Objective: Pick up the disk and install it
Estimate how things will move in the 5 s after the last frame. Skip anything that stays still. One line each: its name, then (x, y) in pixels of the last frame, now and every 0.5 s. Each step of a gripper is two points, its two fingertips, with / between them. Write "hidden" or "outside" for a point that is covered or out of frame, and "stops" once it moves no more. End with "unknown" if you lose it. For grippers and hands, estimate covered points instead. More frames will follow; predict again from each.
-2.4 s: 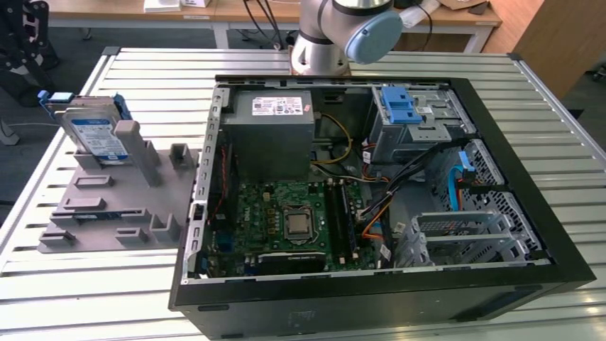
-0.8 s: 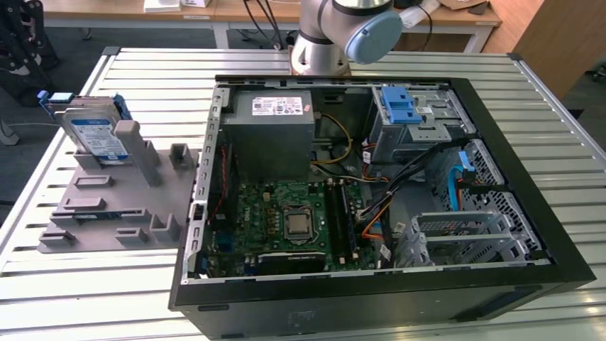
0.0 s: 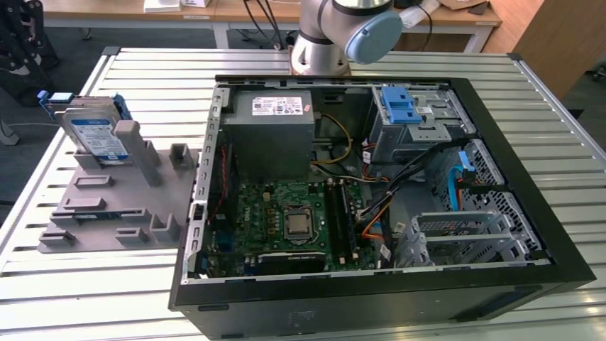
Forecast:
gripper: (39, 81)/(39, 82) (39, 82)/(38, 82) (38, 82)/(38, 82) (40, 82)/(40, 82) (43, 81)/(43, 81) (48, 81)/(44, 87) (53, 84)/(44, 95) (57, 86)/(46, 101) (59, 86)/(49, 101) (61, 88)/(51, 103) (64, 89)/(51, 106)

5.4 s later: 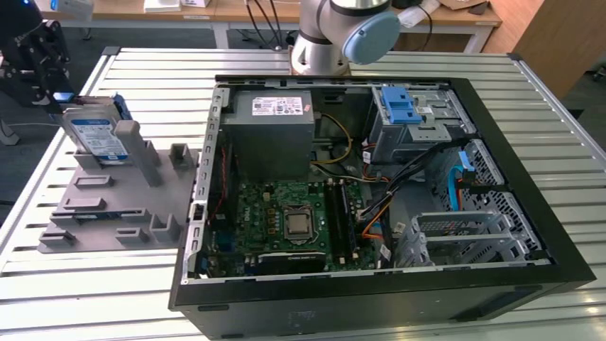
gripper: (67, 93)/(54, 110) (70, 97)/(58, 115) (71, 99)/(59, 116) (71, 100)/(59, 117) (71, 100)/(60, 117) (72, 102)/(60, 119) stops

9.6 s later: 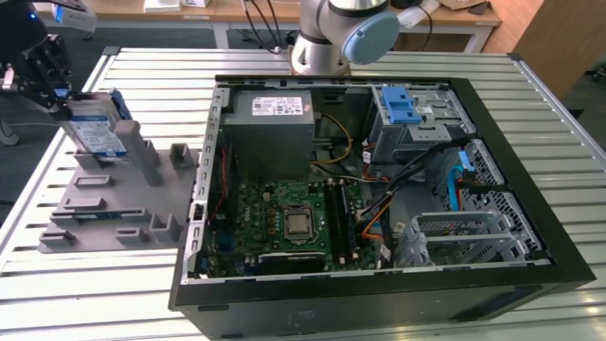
gripper: (70, 106)/(63, 117) (69, 105)/(62, 116) (69, 104)/(62, 115) (68, 103)/(61, 115) (68, 103)/(61, 114) (68, 102)/(61, 114) (67, 101)/(60, 113) (66, 100)/(59, 112) (65, 99)/(58, 110) stops

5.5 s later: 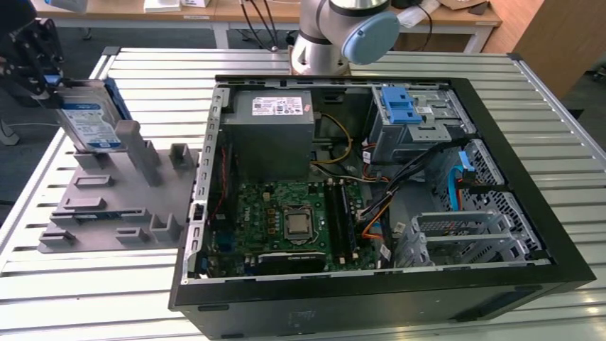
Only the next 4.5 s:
hard disk in blue caddy: (86, 115) (86, 113) (85, 112) (83, 110) (83, 108) (81, 106) (81, 104) (80, 103) stops
gripper: (62, 94)/(54, 105) (61, 92)/(53, 103) (60, 90)/(52, 102) (58, 88)/(51, 100) (57, 86)/(49, 98) (56, 84)/(48, 96) (55, 83)/(47, 94) (53, 80)/(45, 92) (51, 78)/(43, 89) (50, 76)/(42, 87)

